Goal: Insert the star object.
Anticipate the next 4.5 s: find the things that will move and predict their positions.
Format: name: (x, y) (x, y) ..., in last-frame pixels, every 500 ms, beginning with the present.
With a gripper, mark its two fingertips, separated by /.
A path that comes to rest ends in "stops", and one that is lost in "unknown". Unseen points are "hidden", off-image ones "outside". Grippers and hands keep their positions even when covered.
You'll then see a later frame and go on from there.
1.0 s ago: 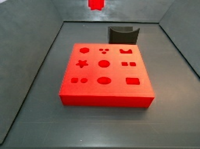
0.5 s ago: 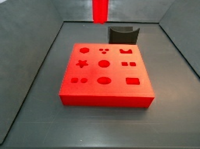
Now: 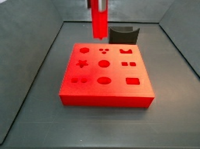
red star peg: (100, 17) (90, 32) (84, 42) (81, 46) (80, 47) (80, 48) (81, 48) (81, 48) (81, 48) (81, 51)
gripper: (103, 10)/(88, 8) (94, 33)/(83, 28) (85, 43)/(75, 39) (84, 46)/(73, 41) (82, 48)/(71, 43) (82, 48)/(71, 44) (83, 49)/(72, 45) stops

